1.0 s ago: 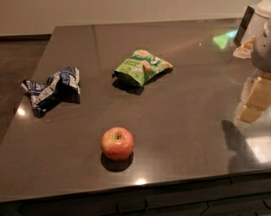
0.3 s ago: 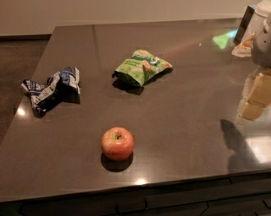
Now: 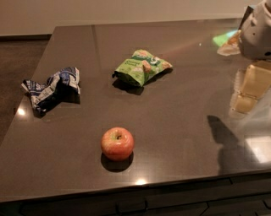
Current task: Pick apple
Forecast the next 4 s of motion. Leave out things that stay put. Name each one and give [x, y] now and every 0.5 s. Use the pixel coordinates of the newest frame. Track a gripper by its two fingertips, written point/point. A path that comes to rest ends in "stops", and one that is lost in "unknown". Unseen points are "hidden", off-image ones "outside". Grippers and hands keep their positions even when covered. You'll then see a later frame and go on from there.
red apple: [117, 144] [117, 144] [117, 144] [117, 144] [117, 144] [117, 144] [117, 144] [118, 134] [119, 125]
robot gripper: [219, 52]/[235, 116] [186, 63]/[208, 128] [155, 83]/[180, 151] [135, 101]/[159, 169] [122, 108]/[141, 175] [114, 111]/[130, 174] [110, 117]/[122, 171] [111, 113]/[122, 157] [113, 108]/[121, 143]

